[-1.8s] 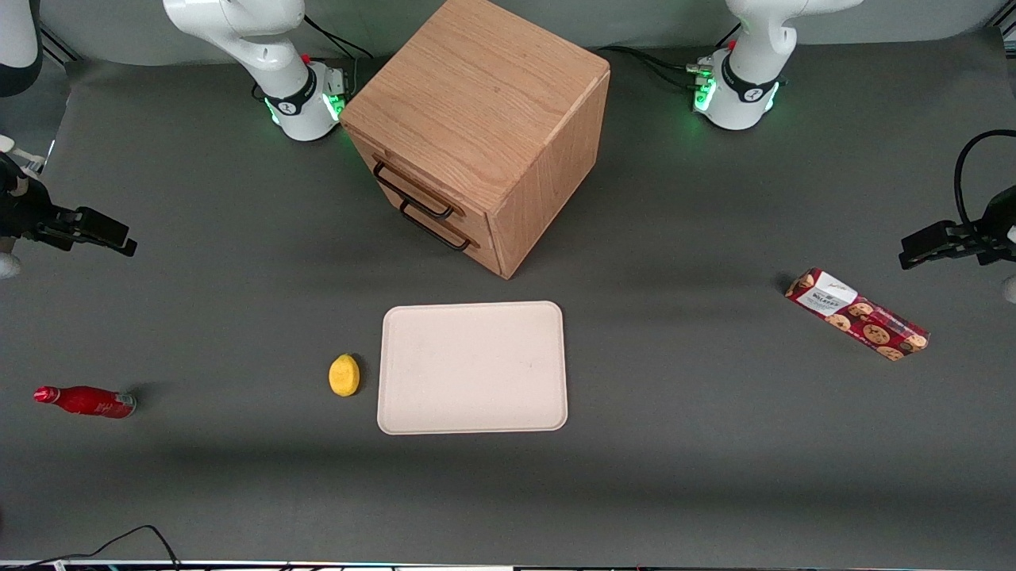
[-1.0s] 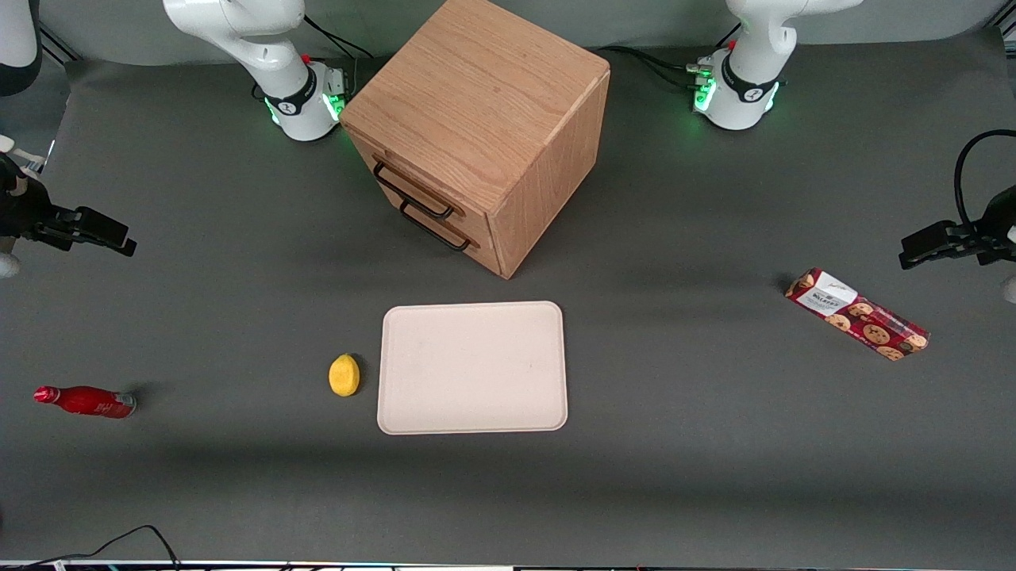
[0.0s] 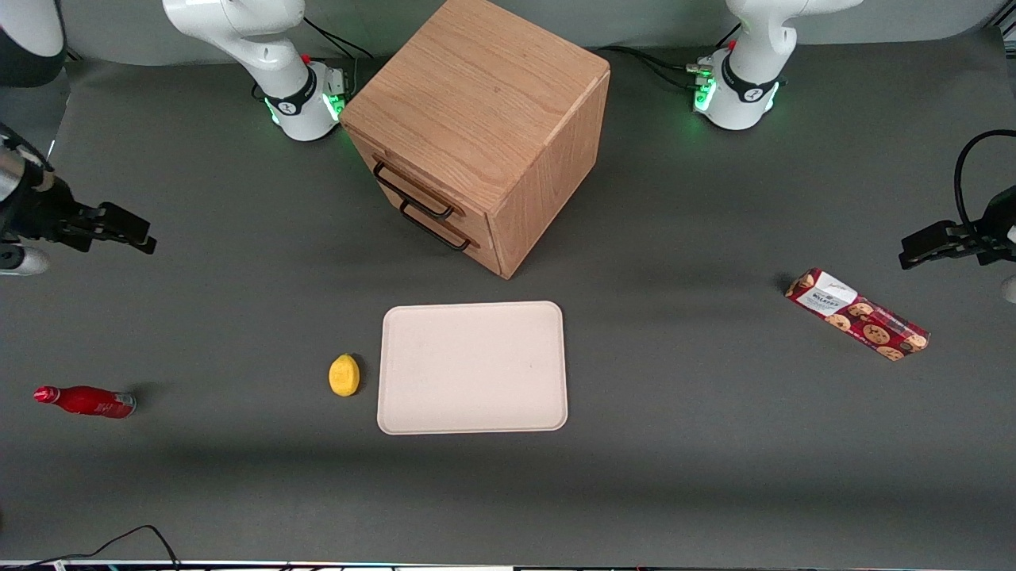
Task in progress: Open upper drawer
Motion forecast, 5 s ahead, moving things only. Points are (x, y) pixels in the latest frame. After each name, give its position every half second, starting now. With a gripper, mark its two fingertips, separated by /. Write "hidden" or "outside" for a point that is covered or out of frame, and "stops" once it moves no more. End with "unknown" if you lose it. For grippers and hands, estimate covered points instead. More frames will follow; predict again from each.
wooden upper drawer with black handle: (468, 136) (468, 136) (468, 136) (468, 136) (468, 136) (468, 136) (468, 136) (468, 136) (466, 139) (454, 153) (441, 168)
gripper: (94, 247)/(153, 248) (182, 218)/(244, 205) (278, 176)/(337, 150) (317, 164)/(370, 131) (334, 187)/(372, 145) (354, 216)/(388, 177) (376, 218)/(407, 180) (382, 224)/(410, 186) (382, 232)/(410, 194) (369, 247)/(396, 208) (353, 273)/(380, 232)

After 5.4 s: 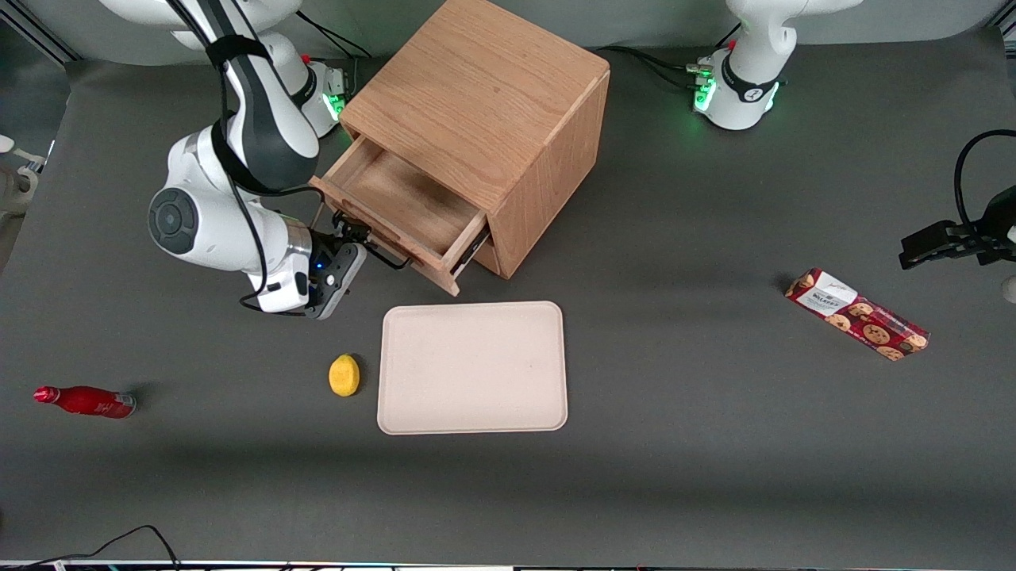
wooden upper drawer with black handle: (430, 181) (414, 200) (403, 214) (394, 223) (385, 234) (382, 238) stops
gripper: (346, 290)/(372, 248) (332, 309)/(357, 266) (318, 328)/(343, 285) (310, 342)/(335, 297) (298, 354)/(324, 309) (293, 360)/(318, 315) (292, 362)/(317, 316) (292, 364)/(316, 318) (284, 362)/(309, 316) (234, 305)/(272, 266) (183, 216)/(243, 200)

